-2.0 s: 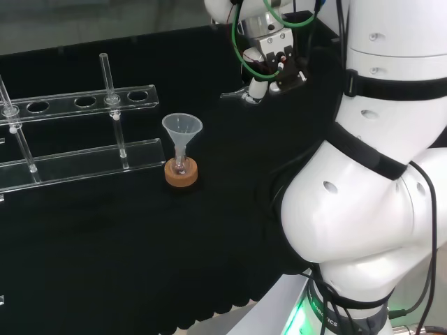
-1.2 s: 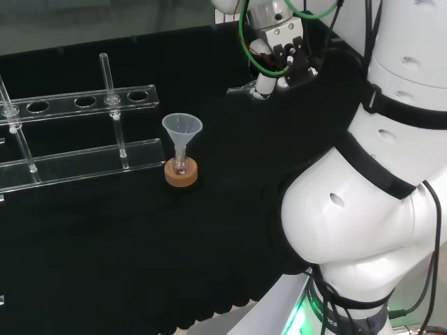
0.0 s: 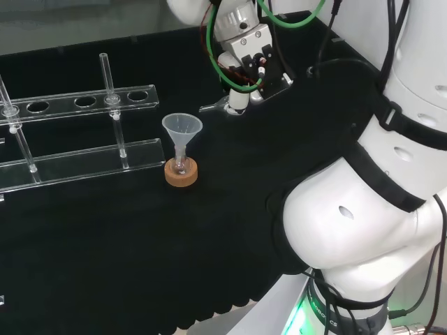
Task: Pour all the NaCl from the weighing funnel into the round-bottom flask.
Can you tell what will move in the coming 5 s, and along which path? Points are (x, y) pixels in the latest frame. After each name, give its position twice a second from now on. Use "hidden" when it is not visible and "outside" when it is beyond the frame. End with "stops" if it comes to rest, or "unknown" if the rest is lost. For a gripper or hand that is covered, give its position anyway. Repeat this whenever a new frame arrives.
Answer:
glass weighing funnel: (226, 105) (218, 107) (216, 107) (214, 106) (212, 106) (210, 106) (209, 106) stops
robot's hand: (239, 113) (232, 115) (222, 115) (225, 115) (226, 112) (224, 111) (223, 111) (223, 109) (223, 108) stops

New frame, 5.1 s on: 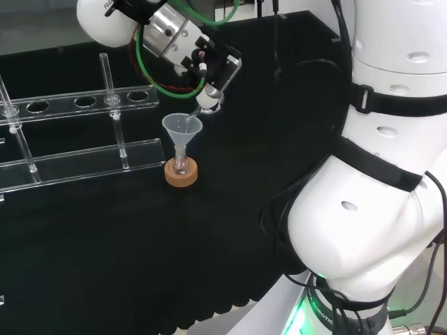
robot's hand: (221, 106) (221, 105) (220, 104) (219, 103) (219, 103) (218, 102) (217, 101) (215, 101) (214, 100) (215, 97) (213, 96)

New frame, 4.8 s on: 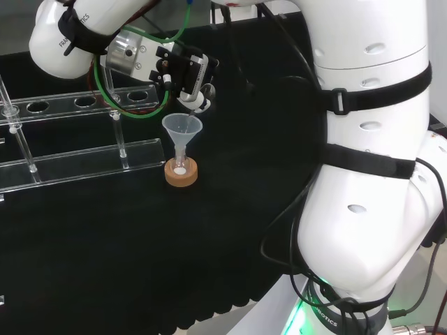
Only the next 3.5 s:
glass weighing funnel: (200, 101) (199, 100) (199, 99) (198, 98) (201, 96) (209, 92) (217, 83) (224, 69)
robot's hand: (214, 96) (212, 95) (211, 94) (209, 94) (215, 94) (223, 91) (232, 89) (243, 72)

